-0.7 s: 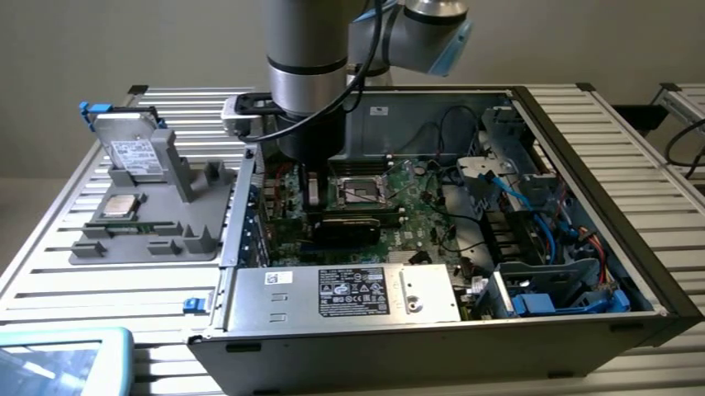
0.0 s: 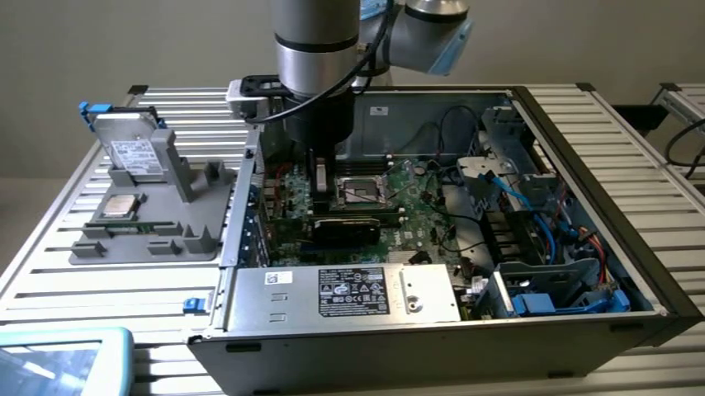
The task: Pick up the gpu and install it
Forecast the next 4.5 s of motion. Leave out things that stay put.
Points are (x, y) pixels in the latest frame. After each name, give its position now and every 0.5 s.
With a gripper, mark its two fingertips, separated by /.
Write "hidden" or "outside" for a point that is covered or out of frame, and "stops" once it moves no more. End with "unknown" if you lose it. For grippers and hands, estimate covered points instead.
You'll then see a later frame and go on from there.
gripper: (322, 207)/(322, 208) (337, 206)/(337, 207) (340, 211)/(340, 211) (340, 211)/(340, 211) (339, 212)/(339, 213) (339, 215)/(339, 215) (339, 217)/(339, 218) (339, 216)/(339, 216) (338, 207)/(338, 207) (337, 205)/(337, 205)

